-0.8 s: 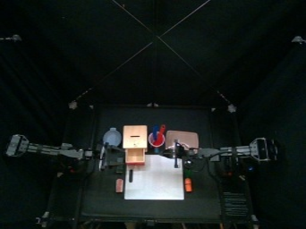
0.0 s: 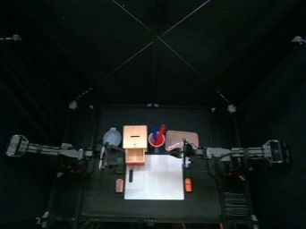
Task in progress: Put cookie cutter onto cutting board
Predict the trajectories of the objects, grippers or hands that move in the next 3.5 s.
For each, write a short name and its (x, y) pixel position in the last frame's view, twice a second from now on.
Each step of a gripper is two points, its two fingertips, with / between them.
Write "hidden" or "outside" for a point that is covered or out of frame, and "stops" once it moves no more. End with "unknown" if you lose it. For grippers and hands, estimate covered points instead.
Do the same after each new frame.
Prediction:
metal cookie cutter: (188, 164) (188, 164) (188, 164) (188, 164) (181, 164) (164, 174) (160, 176) (156, 179)
right gripper: (168, 152)/(168, 154) (183, 155)/(183, 160) (185, 158)/(185, 163) (186, 159)/(186, 162) (180, 160)/(180, 163) (163, 169)/(164, 172) (159, 172)/(159, 175) (155, 174)/(156, 177)

